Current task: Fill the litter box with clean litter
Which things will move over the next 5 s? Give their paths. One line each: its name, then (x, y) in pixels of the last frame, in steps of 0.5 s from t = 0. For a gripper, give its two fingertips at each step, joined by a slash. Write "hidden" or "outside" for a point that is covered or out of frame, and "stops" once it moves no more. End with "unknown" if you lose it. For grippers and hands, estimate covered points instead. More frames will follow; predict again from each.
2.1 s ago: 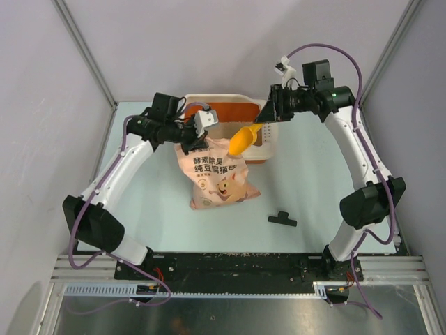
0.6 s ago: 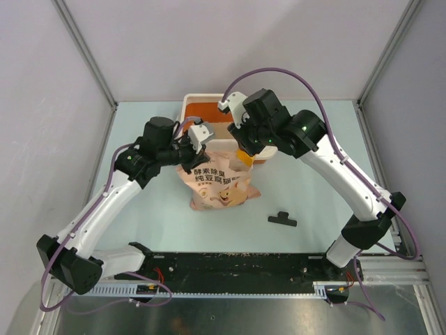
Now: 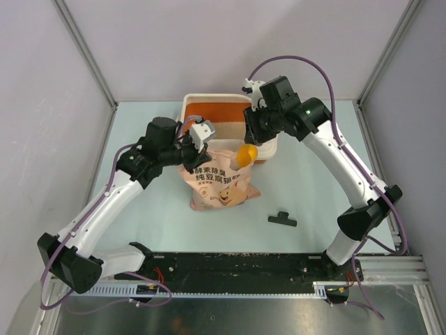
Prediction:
yellow scoop: (246, 154) (243, 160) (241, 161) (238, 163) (242, 156) (248, 152) (249, 145) (252, 141) (258, 135) (262, 122) (257, 112)
pink cat litter bag: (220, 180) (220, 180) (219, 180) (219, 179) (219, 179) (220, 177) (222, 173) stops
robot's left gripper: (212, 158)/(212, 158) (213, 157)/(213, 157) (215, 157)/(215, 157) (217, 159)/(217, 159) (212, 156)/(212, 156) (216, 154)/(216, 154) (220, 148)/(220, 148) (220, 147)/(220, 147) (219, 146)/(219, 146) (217, 146)/(217, 146) (216, 149)/(216, 149)
robot's right gripper: (247, 140)/(253, 138) (241, 151)/(246, 149) (240, 156)/(245, 156) (234, 160)/(238, 160) (247, 143)/(248, 146) (258, 138)/(259, 142) (262, 132)/(263, 136) (261, 127)/(262, 130) (274, 122)/(274, 126) (281, 112)/(281, 116) (277, 98)/(279, 100)

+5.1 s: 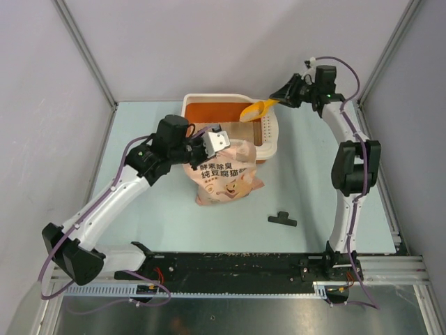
yellow scoop: (256, 110) (231, 113) (259, 112) (260, 133) (251, 144) (248, 154) (242, 156) (241, 156) (243, 155) (248, 153) (252, 151)
robot's right gripper: (270, 98)/(272, 100) (237, 103)/(242, 101) (285, 82)/(289, 80) (274, 114)/(277, 112) (258, 125)/(261, 123) (246, 146)/(251, 144) (241, 155)/(246, 154) (224, 159)/(227, 159) (233, 151)/(234, 154) (256, 142)/(257, 145) (261, 136)/(263, 139)

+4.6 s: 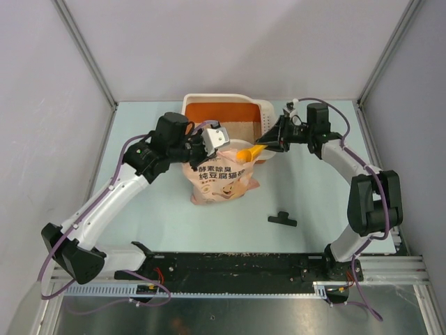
yellow scoop: (249, 153) (253, 151) (256, 151) (258, 149) (259, 146) (260, 142) (261, 134) (261, 122) (264, 117) (254, 110) (234, 128)
robot's right gripper: (256, 142)/(258, 145) (260, 136)/(262, 138) (267, 135)/(268, 138) (272, 132)/(273, 135) (277, 131)/(277, 134) (278, 128)/(278, 132) (280, 119)/(280, 122) (279, 108)/(280, 112) (282, 103)/(283, 106) (262, 90)/(265, 92) (242, 114)/(244, 115)

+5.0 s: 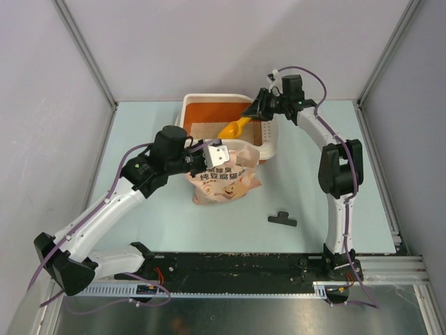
yellow scoop: (233, 128) (254, 118) (263, 121) (256, 140) (252, 150) (247, 158) (244, 159) (244, 157) (250, 151) stops
robot's right gripper: (243, 115)/(246, 116) (244, 106)/(248, 103) (269, 105)/(272, 102) (265, 125)/(267, 122) (252, 143)/(256, 141) (249, 150)/(254, 149) (239, 155)/(243, 154) (239, 151)/(242, 152) (261, 138)/(263, 141) (264, 137)/(265, 140) (266, 136)/(267, 139)

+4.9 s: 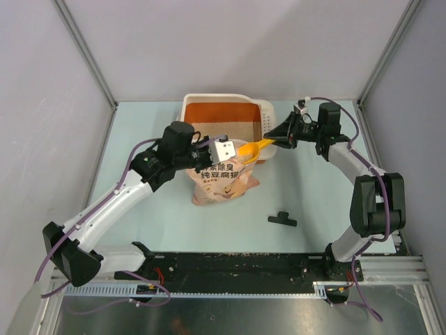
yellow scoop: (252, 151) (256, 149) (263, 130) (267, 106) (235, 106) (235, 123) (246, 127) (256, 131) (252, 143) (249, 152) (246, 158)
robot's right gripper: (265, 136)/(266, 139) (273, 133)/(274, 136) (285, 115)/(286, 118) (286, 92)/(287, 95) (250, 91)/(253, 92) (244, 109)/(248, 109) (267, 90)/(271, 87) (266, 114)/(269, 111) (257, 130)/(260, 127) (250, 142)/(255, 141) (244, 154)/(249, 154)

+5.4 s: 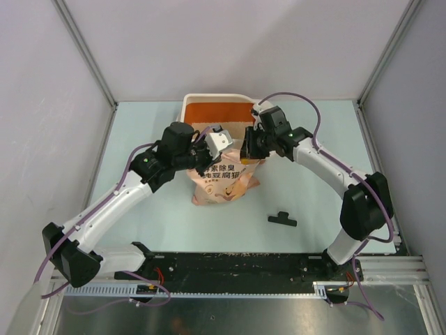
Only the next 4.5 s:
yellow scoop: (245, 160) (245, 158) (248, 149) (254, 145) (259, 142) (265, 124) (260, 109) (245, 107) (240, 124) (252, 132)
robot's left gripper: (221, 159)/(221, 159) (223, 157)/(223, 157) (222, 150)/(222, 150) (221, 150)/(221, 150) (221, 150)/(221, 150) (221, 151)/(221, 151) (218, 153)/(218, 153) (217, 157)/(217, 157) stops
robot's right gripper: (238, 158)/(243, 158) (239, 153)/(242, 155) (267, 136)/(268, 139) (264, 136)/(265, 139) (277, 130)/(278, 133) (287, 107)/(288, 110) (280, 97)/(283, 99) (256, 94)/(259, 95) (250, 110)/(254, 108) (272, 107)/(275, 105)

